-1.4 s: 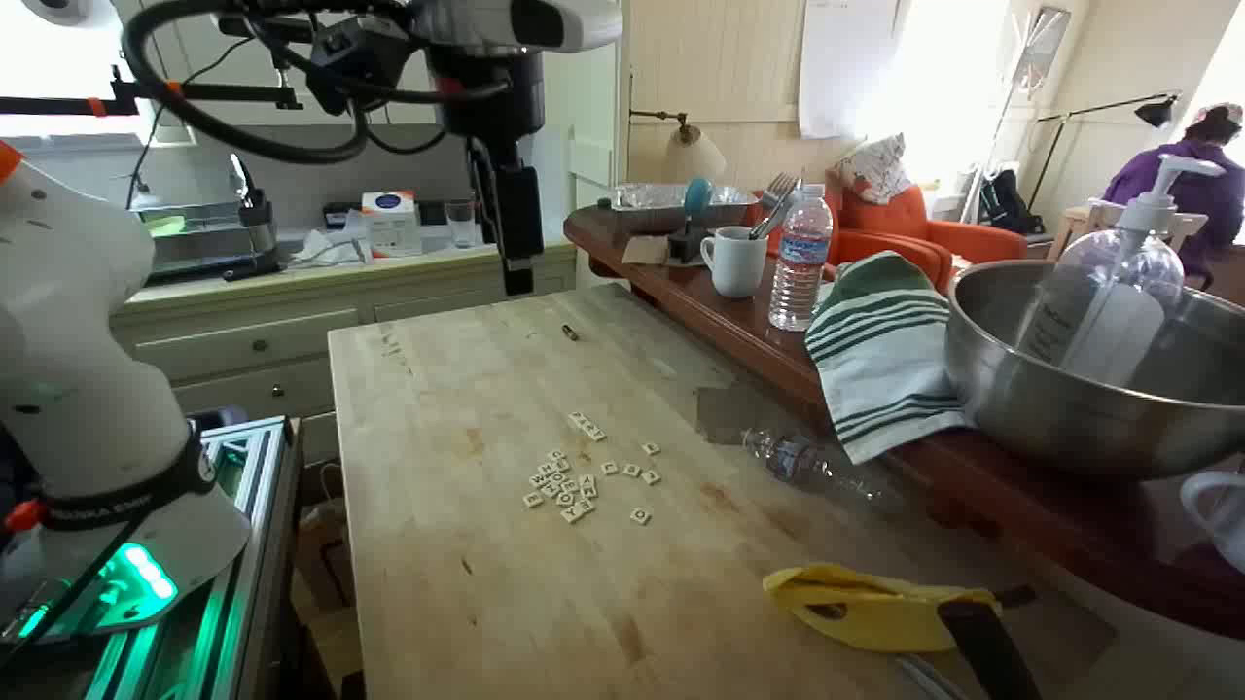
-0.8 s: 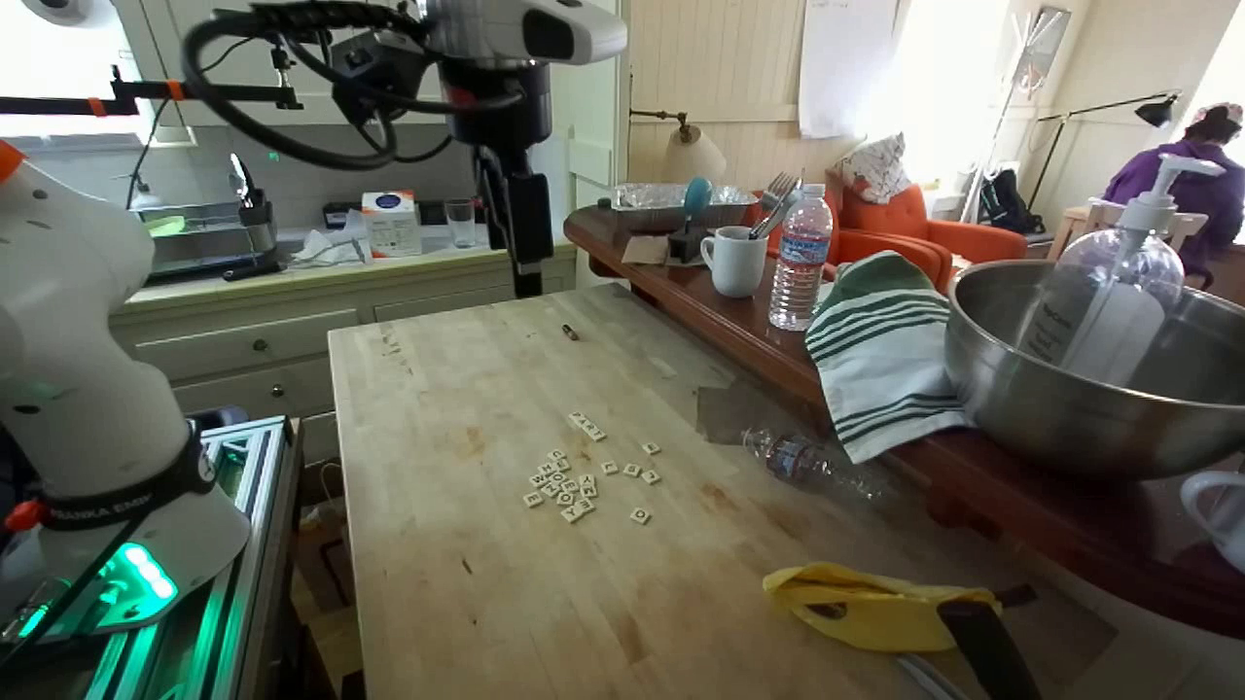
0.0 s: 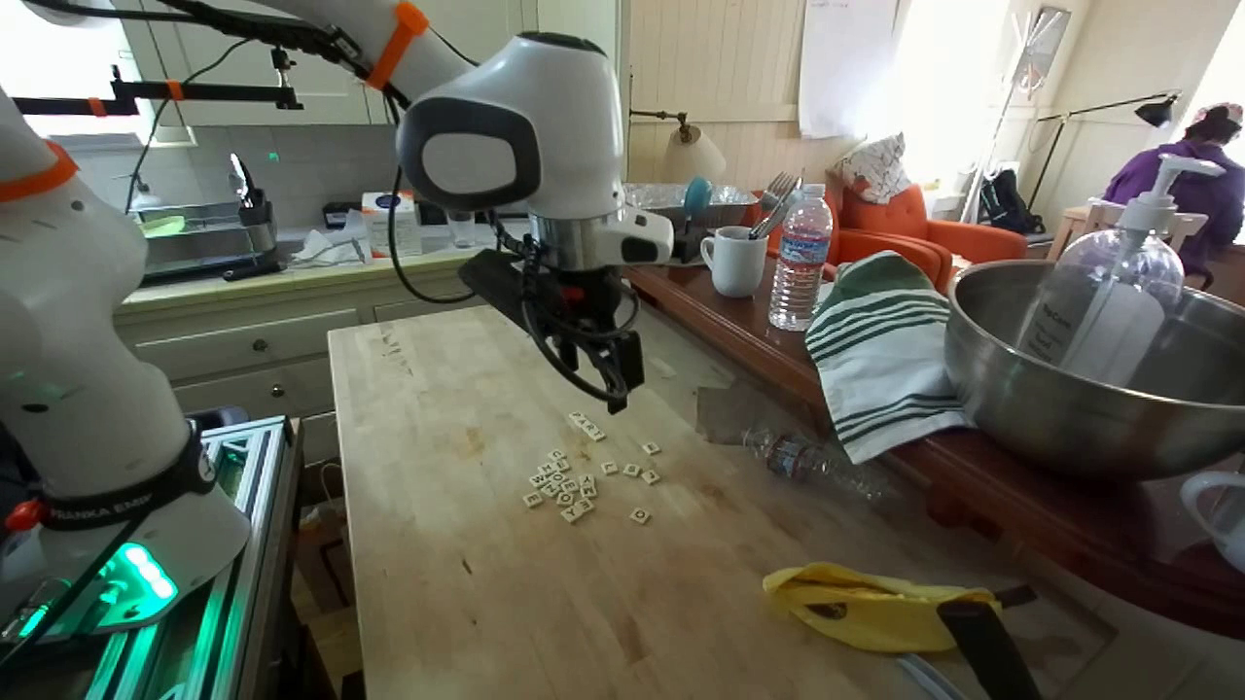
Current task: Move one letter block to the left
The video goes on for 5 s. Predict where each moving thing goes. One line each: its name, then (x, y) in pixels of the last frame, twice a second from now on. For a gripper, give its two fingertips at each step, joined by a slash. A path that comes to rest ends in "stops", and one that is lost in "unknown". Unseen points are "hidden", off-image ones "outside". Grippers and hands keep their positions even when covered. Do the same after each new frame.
cream letter tile: (632, 469) (632, 469) (632, 469) (632, 469) (632, 469) (632, 465) (632, 463) (621, 458) (614, 452) (611, 447) (606, 443)
gripper: (616, 410)/(571, 375) (623, 419)/(576, 385) (635, 453)/(597, 432) (637, 469)/(628, 466) (642, 470)/(642, 469) (644, 463)/(643, 463) (643, 461)/(642, 461) (629, 458)/(629, 458) (624, 454)/(623, 454) (619, 447)/(619, 447) (614, 445)/(613, 444)

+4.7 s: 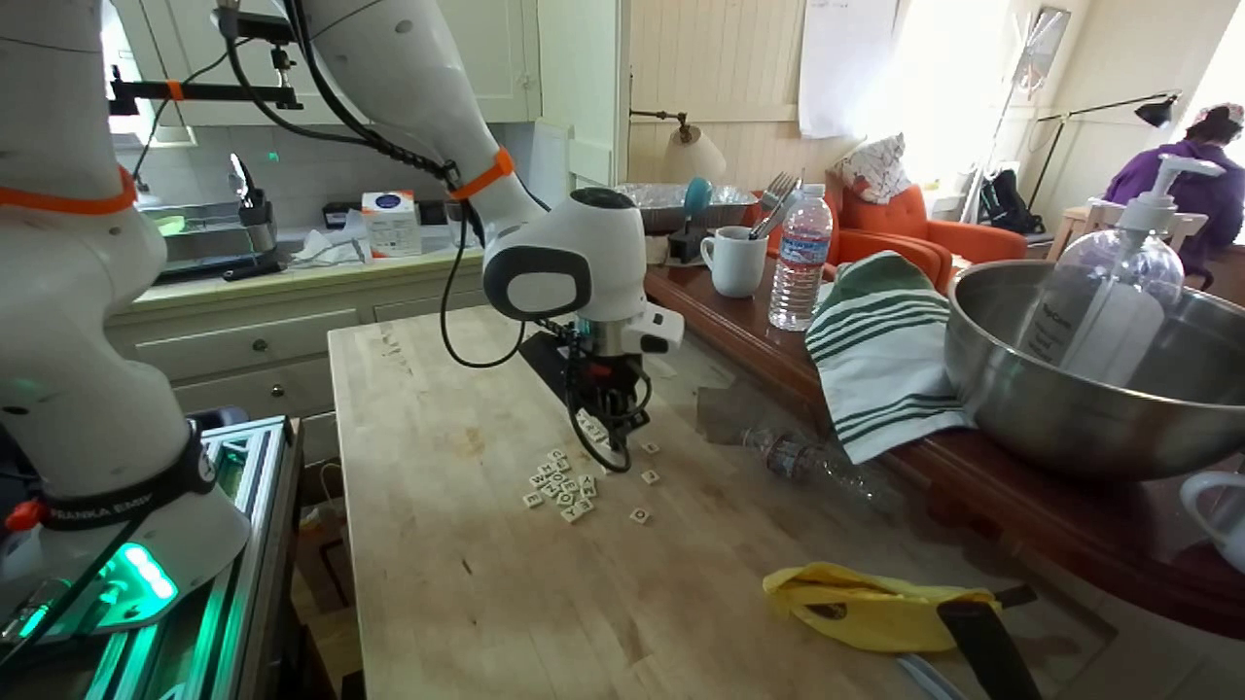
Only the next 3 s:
gripper: (618, 446)/(618, 446) (610, 444)/(610, 444) (607, 441)/(607, 440) (605, 438)/(605, 438) (602, 432)/(602, 431) (599, 416)/(594, 409) (598, 407)/(575, 384)

